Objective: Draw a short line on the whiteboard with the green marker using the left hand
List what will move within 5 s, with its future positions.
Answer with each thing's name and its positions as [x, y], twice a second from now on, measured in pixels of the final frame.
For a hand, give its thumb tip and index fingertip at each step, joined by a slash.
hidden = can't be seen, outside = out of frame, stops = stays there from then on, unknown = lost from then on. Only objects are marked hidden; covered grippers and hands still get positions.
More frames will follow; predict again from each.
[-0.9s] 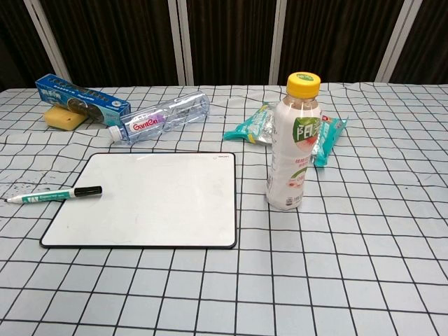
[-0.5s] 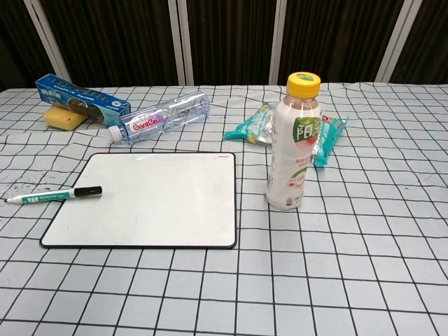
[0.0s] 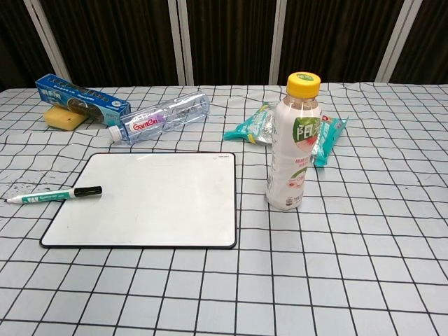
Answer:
green marker with black cap: [54, 195] [54, 195] [54, 195] [55, 192] [71, 173] [118, 145] [163, 151] [186, 156] [164, 150] [150, 135] [177, 143]
left robot hand: outside outside [52, 199]/[57, 182] [68, 197]/[71, 184] [81, 177]/[82, 164] [124, 147]/[123, 133] [168, 153]/[166, 139] [191, 159]/[189, 144] [168, 153]/[167, 138] [154, 138]/[153, 123] [181, 146]/[179, 130]

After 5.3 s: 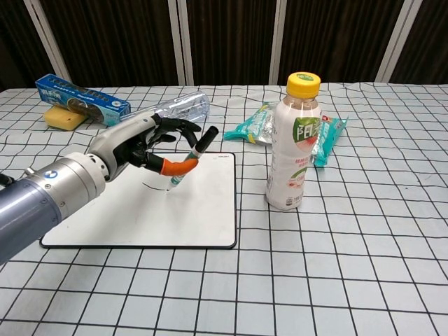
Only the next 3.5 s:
green marker with black cap: [192, 158] [193, 162] [174, 174] [122, 138] [64, 104] [47, 152] [53, 180] [57, 186]
left robot hand: [196, 162]/[194, 146] [198, 165]/[196, 150] [178, 178]/[178, 163] [126, 141]/[125, 123] [71, 109]/[72, 90] [58, 158]/[62, 143] [57, 183]/[65, 157] [47, 185]/[62, 142]

